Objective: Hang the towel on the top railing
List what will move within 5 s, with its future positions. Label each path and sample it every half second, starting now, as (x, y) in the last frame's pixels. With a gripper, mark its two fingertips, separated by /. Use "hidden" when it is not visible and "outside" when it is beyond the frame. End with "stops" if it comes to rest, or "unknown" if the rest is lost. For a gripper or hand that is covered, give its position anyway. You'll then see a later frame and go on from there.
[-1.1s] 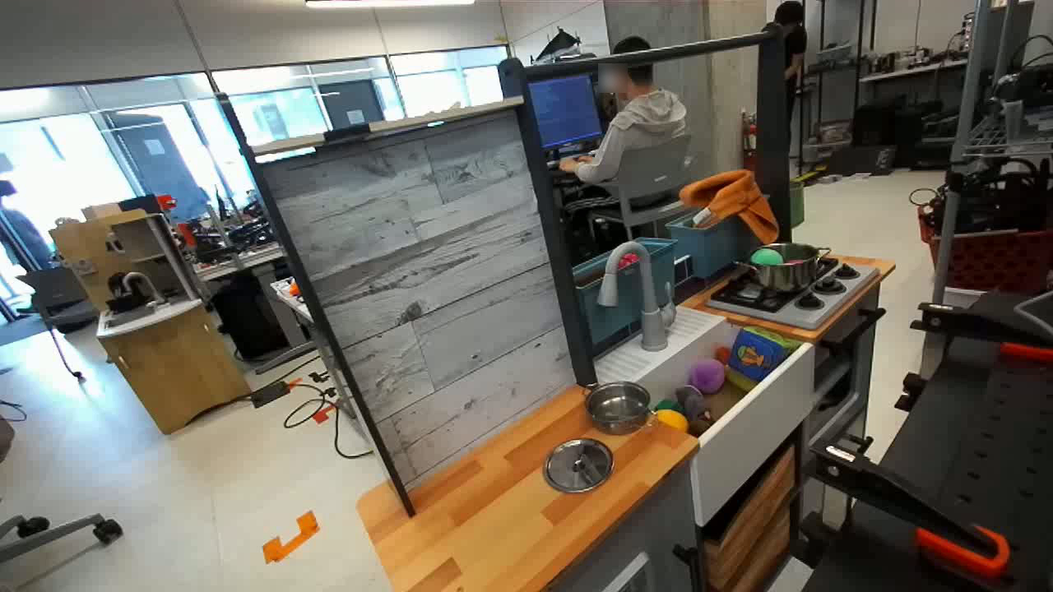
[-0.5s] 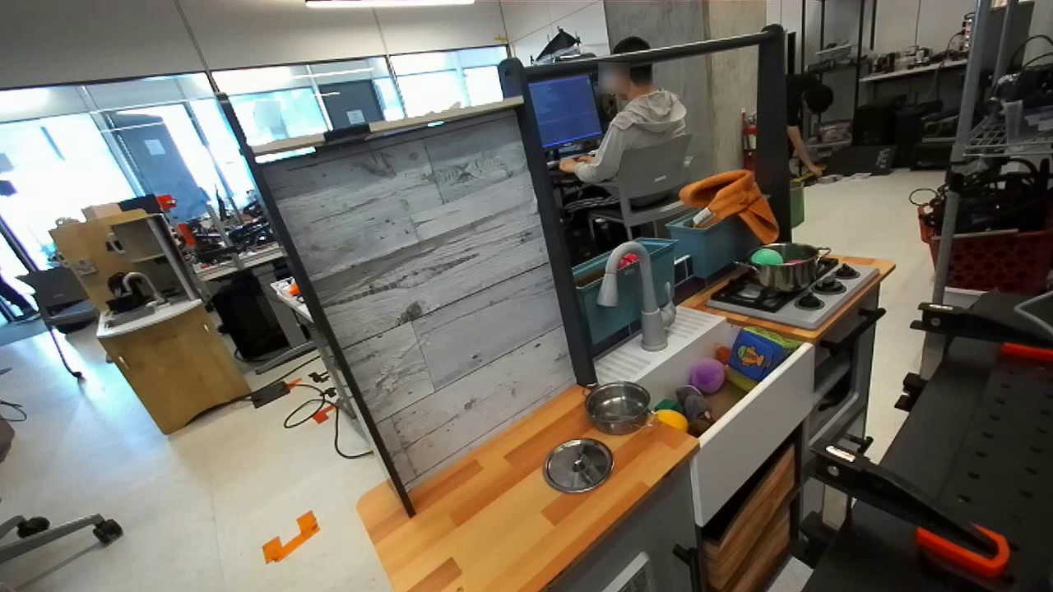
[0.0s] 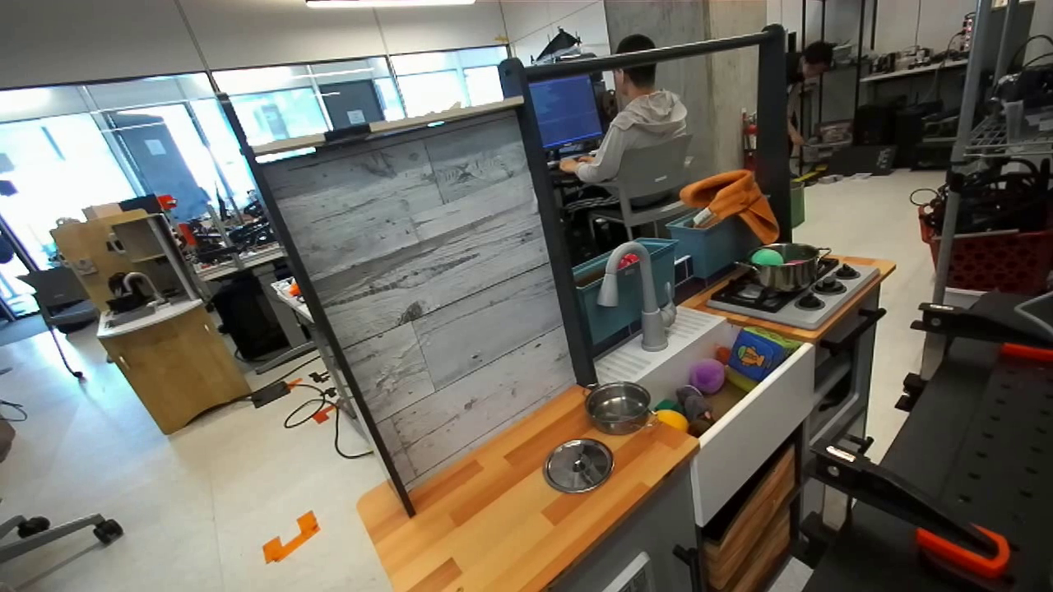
orange towel: (732, 202) (732, 202) (732, 202) (732, 202) (732, 202) (732, 202) (732, 203) (731, 201) (718, 188) (689, 168) (677, 106)
gripper: outside outside (738, 85)/(692, 74) (748, 129)/(701, 125) (774, 171)/(727, 166) (770, 181)/(726, 175) (757, 194)/(724, 188) (742, 194)/(734, 192) (695, 142)/(693, 142) (696, 101)/(694, 101) (749, 1)/(747, 1)

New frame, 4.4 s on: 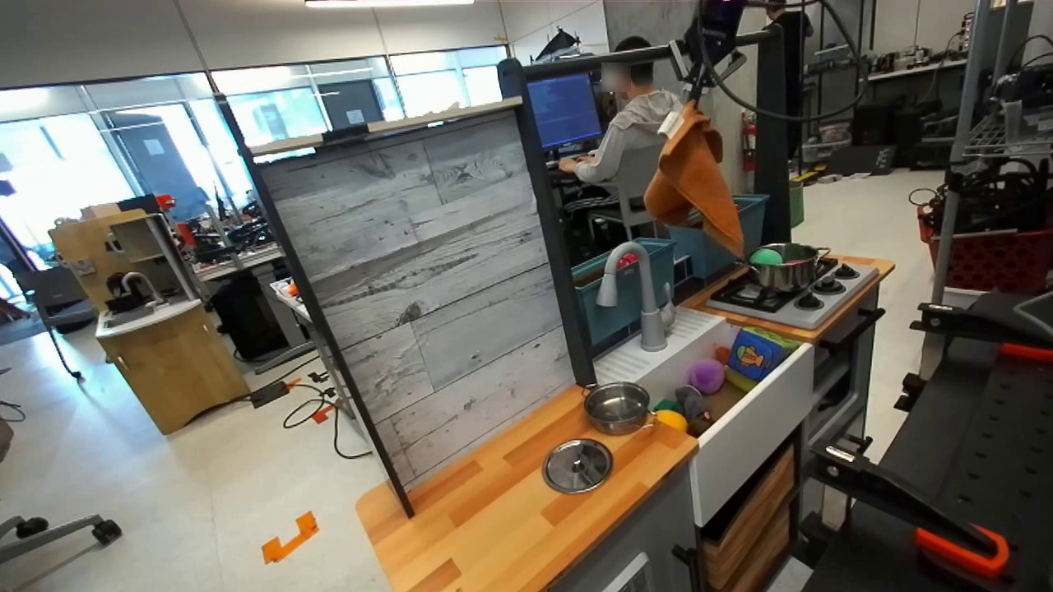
orange towel: (691, 181) (679, 119) (668, 56) (658, 7) hidden (542, 7) (571, 27) (597, 49) (611, 79) (618, 93) (619, 96)
gripper: (692, 113)/(691, 113) (741, 24)/(739, 23) outside outside outside outside outside outside outside (696, 63)/(694, 62) (708, 78)/(691, 70)

